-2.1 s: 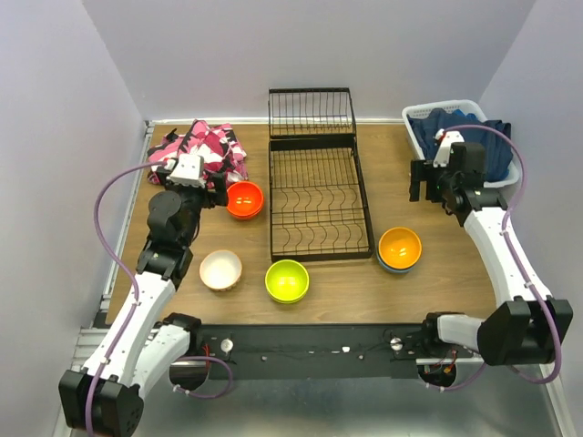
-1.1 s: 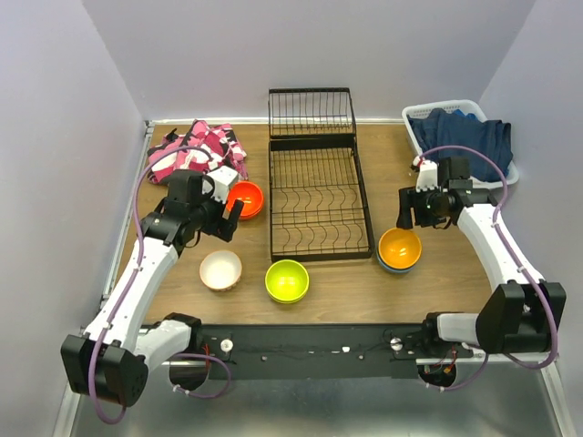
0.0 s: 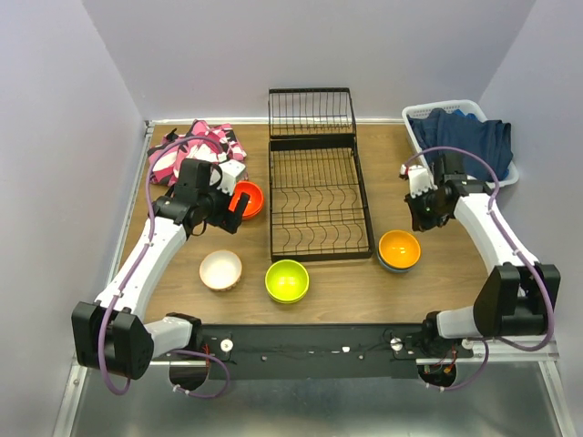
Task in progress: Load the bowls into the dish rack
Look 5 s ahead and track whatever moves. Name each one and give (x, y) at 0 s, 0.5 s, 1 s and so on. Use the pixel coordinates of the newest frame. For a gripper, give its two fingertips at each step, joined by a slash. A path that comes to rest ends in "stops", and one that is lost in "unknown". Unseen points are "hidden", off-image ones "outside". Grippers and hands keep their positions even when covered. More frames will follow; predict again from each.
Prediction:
red-orange bowl: (244, 198) (244, 198) (244, 198) (243, 201) (240, 204) (243, 208) (245, 210) (251, 199) (289, 177) (349, 163) (358, 177)
robot's left gripper: (216, 207)/(241, 221) (229, 199)/(245, 211) (236, 205)/(247, 215) (245, 213)/(252, 220) (253, 214)/(253, 214) (256, 219)/(257, 220) (260, 220)/(260, 220) (256, 208)/(256, 208) (308, 197)/(308, 197) (347, 164)/(347, 164) (354, 174)/(354, 174)
robot's right gripper: (414, 228)/(414, 228) (410, 217)/(422, 211) (408, 217)/(422, 211) (408, 217)/(422, 211) (407, 218)/(421, 213) (407, 219)/(421, 213) (407, 221)/(420, 215) (406, 220)/(420, 215) (414, 214)/(429, 209) (419, 215)/(436, 211) (420, 220)/(437, 217)

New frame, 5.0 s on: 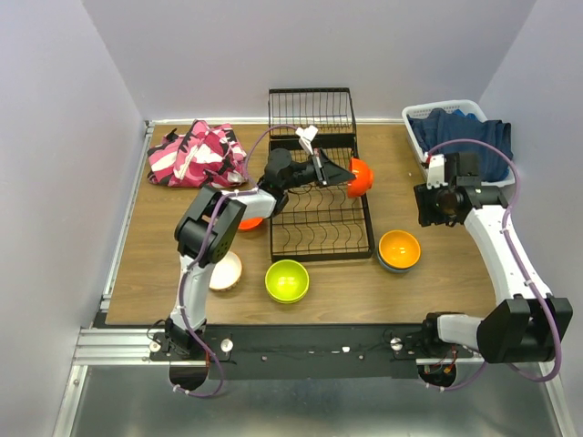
red-orange bowl: (359, 178) (361, 179) (358, 183) (356, 182) (354, 184) (352, 182) (348, 182) (347, 187) stops
robot's left gripper: (354, 174)/(354, 174) (355, 176)/(355, 176) (353, 179)/(353, 179) (351, 176)/(351, 176) (349, 180)/(349, 180) (345, 178)/(345, 178) (344, 187)/(344, 187) (343, 191)/(344, 191) (336, 194)/(342, 193) (295, 192)/(305, 197) (245, 222)/(251, 231)
robot's right gripper: (420, 220)/(437, 217) (419, 222)/(436, 219) (419, 222)/(435, 219) (418, 222)/(435, 218) (418, 217)/(434, 213) (418, 215)/(434, 212) (417, 215)/(434, 212) (416, 215)/(433, 212) (415, 215)/(432, 211) (414, 211)/(431, 208) (410, 188)/(427, 183)

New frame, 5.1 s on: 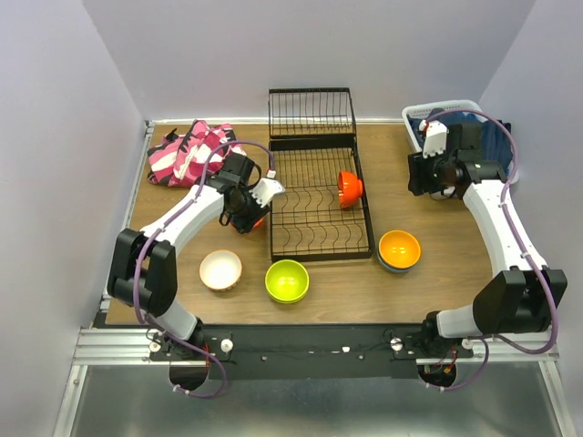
red-orange bowl: (246, 213) (244, 214) (244, 208) (284, 174) (320, 182) (326, 188) (332, 186) (337, 187) stops
robot's left gripper: (244, 222)/(250, 231) (247, 226)/(247, 226) (245, 224)/(245, 224) (293, 194)/(293, 194) (320, 182)/(320, 182) (319, 183)/(319, 183) (323, 177)/(323, 177) (335, 181)/(335, 181) (334, 178)/(334, 178) stops
robot's right gripper: (409, 187)/(426, 182) (408, 188)/(426, 183) (408, 189)/(425, 185) (410, 189)/(428, 185) (414, 190)/(433, 186) stops

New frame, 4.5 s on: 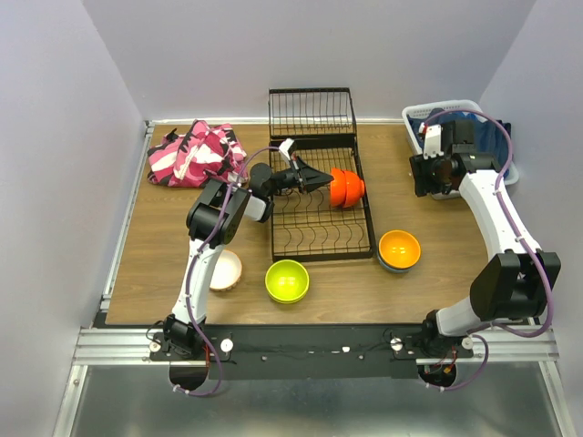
red-orange bowl: (339, 188) (338, 188) (338, 188) (334, 188) (329, 189) (326, 191) (323, 194) (325, 186) (325, 193) stops
robot's left gripper: (332, 177)/(332, 177) (331, 178)/(331, 178) (331, 176)/(331, 176) (328, 177)/(328, 177) (321, 178)/(321, 178) (313, 184)/(313, 184) (315, 180)/(315, 180) (317, 173)/(317, 173) (318, 180)/(318, 180) (313, 186)/(314, 184) (315, 184)/(321, 186)

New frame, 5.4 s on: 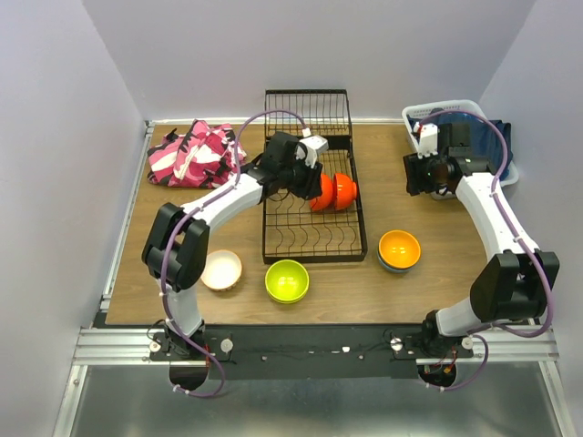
black wire dish rack: (312, 179) (312, 179) (312, 179) (312, 179) (309, 180) (300, 182) (300, 182) (302, 182) stops
robot's left gripper: (314, 188)/(321, 193) (311, 199)/(318, 203) (312, 198)/(320, 203) (319, 194)/(327, 198) (325, 201)/(325, 201) (318, 194)/(318, 194) (317, 182)/(317, 182) (317, 190)/(317, 190) stops

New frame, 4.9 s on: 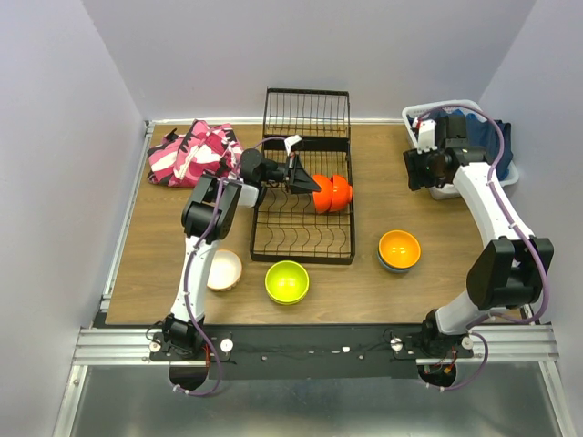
white bowl with striped outside: (220, 270) (220, 270) (220, 270) (220, 270) (220, 270) (220, 270) (220, 270) hidden hidden (286, 198) (301, 190)
robot's left gripper: (321, 189)/(321, 189) (322, 193)/(322, 193) (326, 194)/(326, 193) (315, 196)/(322, 196) (293, 207)/(308, 213) (242, 198)/(260, 213) (225, 269)/(232, 287) (222, 284)/(225, 291) (222, 271)/(222, 271) (278, 217)/(278, 217) (309, 192)/(309, 192)

